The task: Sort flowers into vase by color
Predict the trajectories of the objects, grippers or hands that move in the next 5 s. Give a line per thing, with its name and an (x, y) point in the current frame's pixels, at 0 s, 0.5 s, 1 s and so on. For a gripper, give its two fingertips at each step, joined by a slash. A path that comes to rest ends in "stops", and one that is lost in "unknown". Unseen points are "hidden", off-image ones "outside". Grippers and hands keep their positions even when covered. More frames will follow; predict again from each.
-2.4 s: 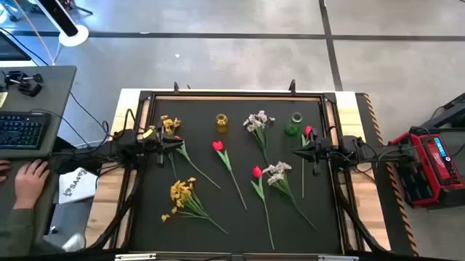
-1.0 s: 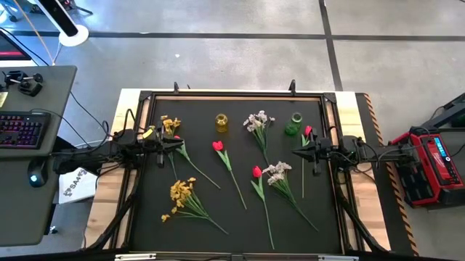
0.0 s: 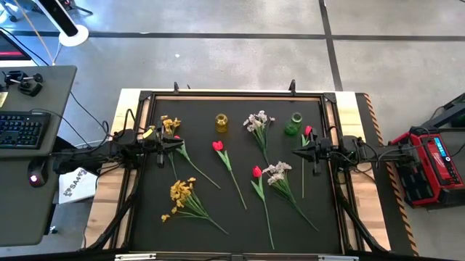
white flower bunch: (283, 186) (283, 186) (283, 186) (283, 186) (283, 186) (283, 186) (281, 185) (269, 185) (271, 162) (298, 135) (312, 123)
right gripper: (292, 150)/(292, 152) (292, 150)/(292, 152) (294, 142)/(294, 144) (286, 157)/(286, 161) (287, 178)/(280, 186) (291, 194)/(281, 203) (292, 200)/(287, 204) (284, 202)/(281, 205) (273, 178)/(272, 181) (286, 153)/(284, 156) (297, 143)/(296, 146)

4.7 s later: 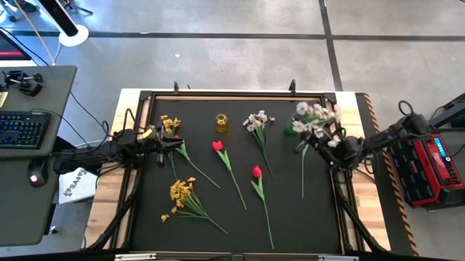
white flower bunch: (312, 126) (312, 121) (311, 117) (310, 113) (311, 111) (312, 110) (314, 108) (318, 105) stops
left gripper: (184, 142)/(184, 140) (184, 141)/(184, 139) (184, 141)/(184, 138) (184, 139)/(184, 137) (183, 133)/(183, 131) (182, 128)/(182, 126) (183, 127)/(183, 124) (189, 143)/(188, 140) (185, 154)/(184, 152) (181, 161)/(175, 153) (185, 165)/(179, 152)
right gripper: (297, 147)/(296, 150) (297, 140)/(295, 143) (297, 133)/(295, 136) (296, 127)/(295, 130) (293, 126)/(292, 133) (291, 126)/(290, 136) (283, 131)/(283, 144) (254, 150)/(255, 166) (236, 159)/(233, 172) (234, 163)/(228, 169) (224, 159)/(222, 162)

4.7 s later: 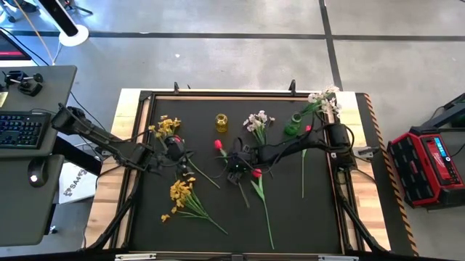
red tulip: (230, 165) (218, 155) (214, 152) (214, 128) (214, 113) (214, 102) (214, 91) (212, 89) (210, 91) (206, 96) (203, 102)
red tulip: (262, 197) (270, 186) stops
left gripper: (183, 162)/(173, 151) (186, 167)/(183, 153) (185, 174)/(193, 156) (180, 178)/(189, 158) stops
right gripper: (232, 165)/(229, 167) (219, 156)/(218, 159) (215, 154)/(214, 157) (214, 131)/(213, 134) (213, 116)/(213, 118) (214, 105)/(213, 108) (214, 95)/(214, 97) (212, 92)/(212, 94) (210, 93)/(210, 97) (209, 96)/(207, 103) (208, 99)/(205, 110)

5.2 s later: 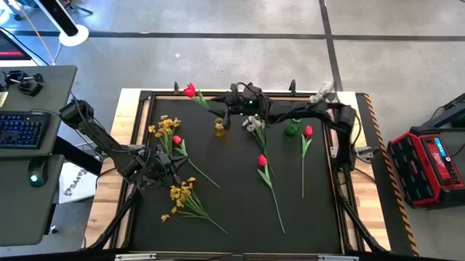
white flower bunch: (259, 133) (259, 133) (259, 133) (259, 133) (259, 133) (259, 133) (255, 135) (251, 135) (247, 139) (257, 153) (255, 161)
left gripper: (179, 179)/(188, 159) (179, 179)/(188, 159) (180, 178)/(189, 156) (183, 173)/(190, 151) (185, 170)/(190, 148) (185, 170)/(190, 148) (185, 170)/(190, 149) (188, 170)/(191, 150) (205, 166)/(199, 156) (229, 160)/(227, 154) (248, 161)/(248, 149)
right gripper: (211, 99)/(208, 110) (234, 116)/(232, 128) (262, 145)/(256, 159) (267, 145)/(257, 155) (267, 146)/(258, 153) (266, 146)/(259, 151) (264, 147)/(262, 149) (263, 145)/(261, 147) (260, 149)/(259, 151) (262, 159)/(262, 162) (258, 165)/(258, 168)

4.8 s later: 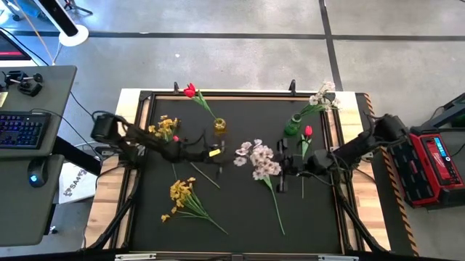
white flower bunch: (260, 160) (248, 162) (249, 165) (257, 157) (266, 150) (267, 148) (282, 140) (300, 131) (310, 115) (314, 101) (307, 101)
left gripper: (243, 159)/(243, 150) (255, 165)/(257, 148) (255, 167)/(258, 150) (259, 164)/(260, 153) (262, 160)/(263, 156) (263, 159)/(263, 155) (257, 158)/(257, 152) (251, 156)/(251, 149) (240, 154)/(240, 145) (231, 152)/(230, 142) (230, 152)/(228, 142)
right gripper: (262, 165)/(262, 167) (253, 165)/(253, 168) (254, 167)/(254, 170) (263, 165)/(261, 171) (271, 163)/(267, 173) (270, 164)/(268, 168) (280, 157)/(278, 159) (292, 148)/(291, 150) (299, 133)/(298, 136) (303, 120)/(301, 123) (299, 119)/(297, 123)

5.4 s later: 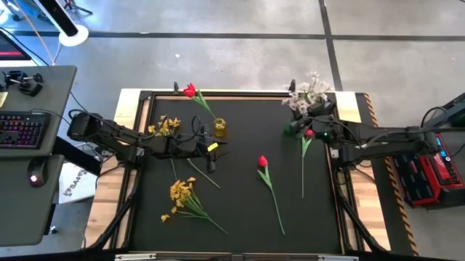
white flower bunch: (312, 96) (312, 96) (315, 101) (320, 106) stops
red tulip: (270, 186) (270, 186) (270, 186) (270, 186) (270, 186) (270, 186) (256, 172) (234, 133) (230, 96) (220, 93) (217, 99)
left gripper: (230, 152)/(228, 142) (227, 157)/(226, 147) (213, 163)/(214, 153) (200, 169)/(202, 158) (198, 172)/(205, 159) (193, 173)/(199, 161) (193, 173)/(199, 164) (193, 175)/(198, 167) stops
right gripper: (296, 117)/(294, 127) (302, 118)/(300, 133) (291, 148)/(290, 162) (270, 183)/(270, 196) (270, 181)/(266, 195) (275, 185)/(268, 191) (258, 173)/(256, 176) (233, 135)/(231, 138) (227, 100)/(225, 103) (219, 96)/(218, 99) (217, 100)/(215, 103)

